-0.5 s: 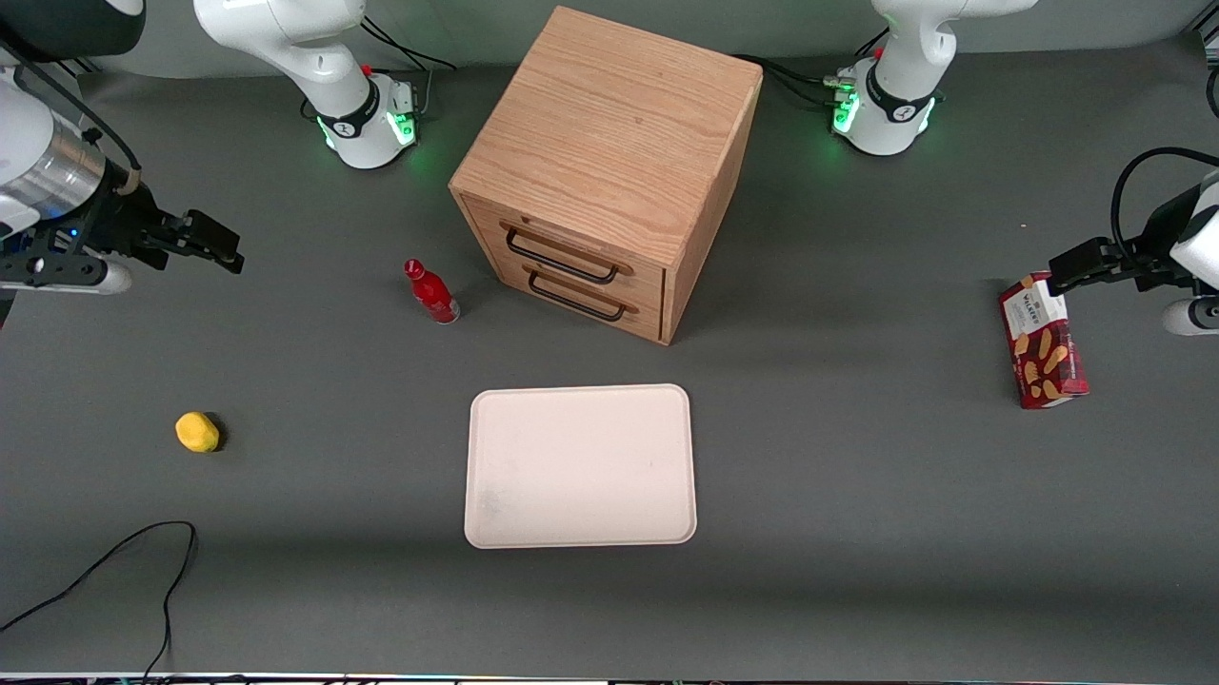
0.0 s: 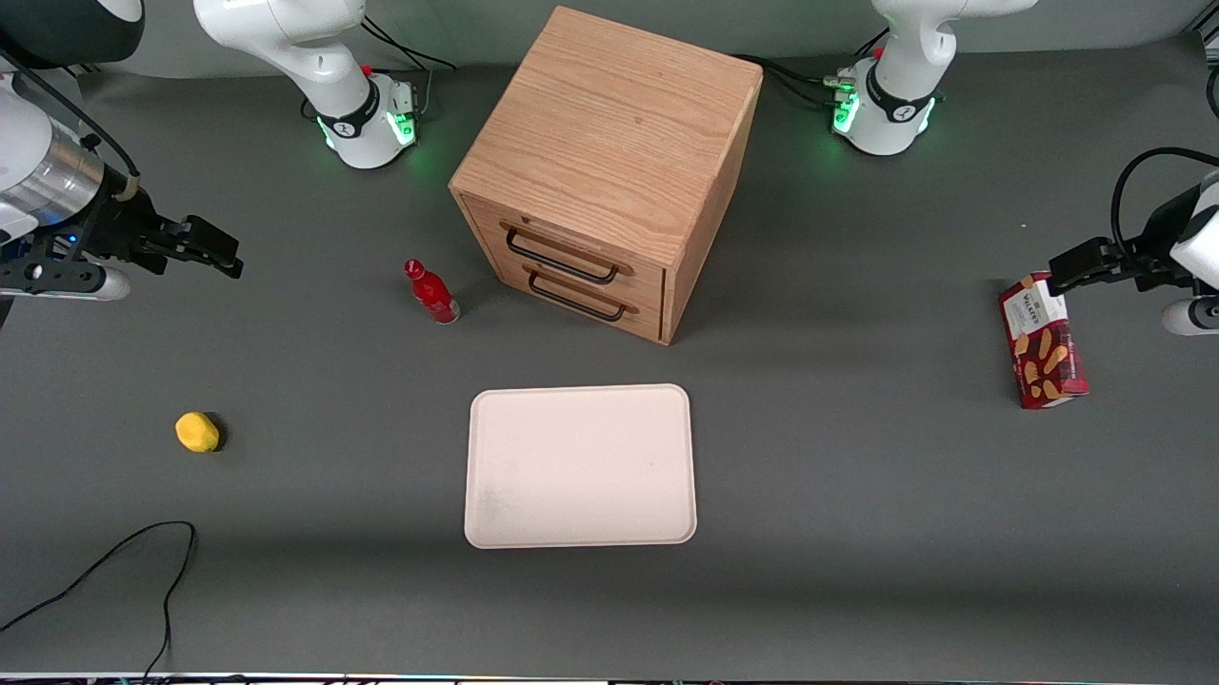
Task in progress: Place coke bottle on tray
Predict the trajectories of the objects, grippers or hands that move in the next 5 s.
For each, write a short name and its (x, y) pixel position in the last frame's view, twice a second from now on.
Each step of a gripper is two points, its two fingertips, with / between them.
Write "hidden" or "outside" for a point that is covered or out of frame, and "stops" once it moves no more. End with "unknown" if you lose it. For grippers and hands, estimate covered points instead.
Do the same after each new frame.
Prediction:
red coke bottle: (432, 293) (432, 293) (432, 293) (432, 293) (432, 293) (432, 293) (432, 293) (422, 297) (412, 302) (411, 333) (426, 408)
gripper: (169, 268)/(238, 272) (234, 270)/(299, 269) (325, 269)/(382, 266) (361, 276)/(414, 272) (383, 287)/(434, 284) (390, 283)/(441, 279) (394, 275)/(441, 272) (411, 278)/(429, 276) (401, 280)/(421, 278) (352, 294)/(376, 292) (347, 391)/(371, 389)

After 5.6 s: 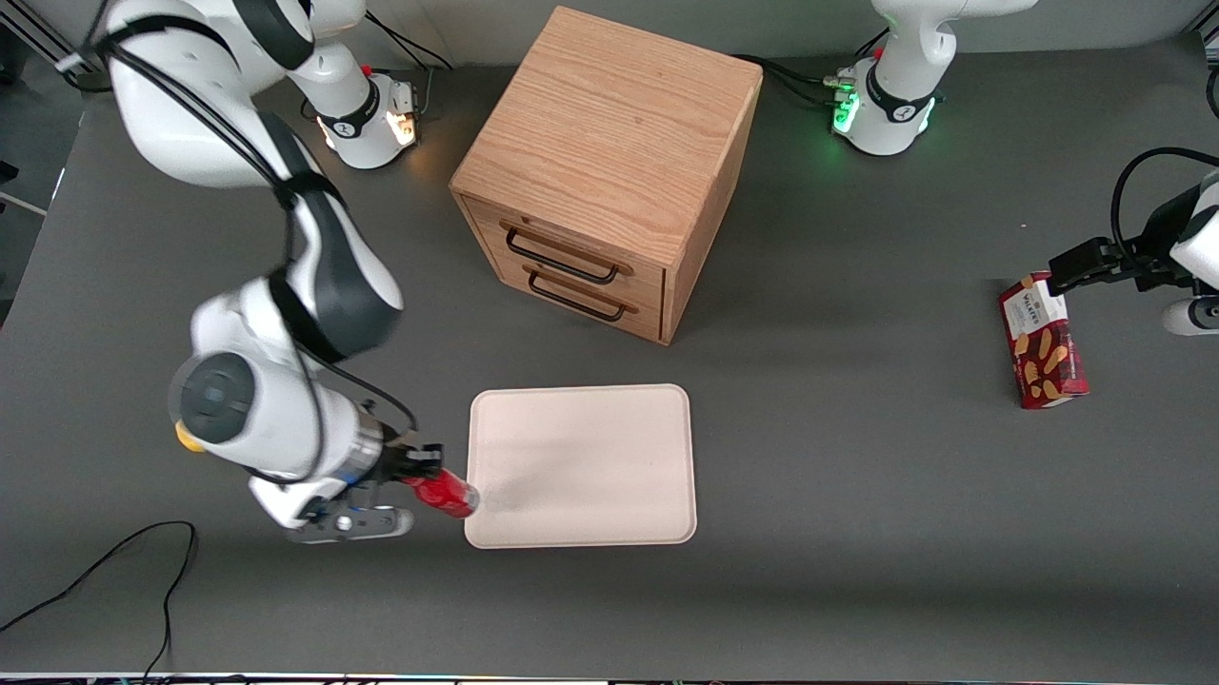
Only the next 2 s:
red coke bottle: (442, 493) (482, 500) stops
gripper: (414, 478)/(435, 475) (452, 486)/(472, 482) (447, 498)/(493, 493) (417, 502)/(478, 496) (283, 389)/(347, 392)

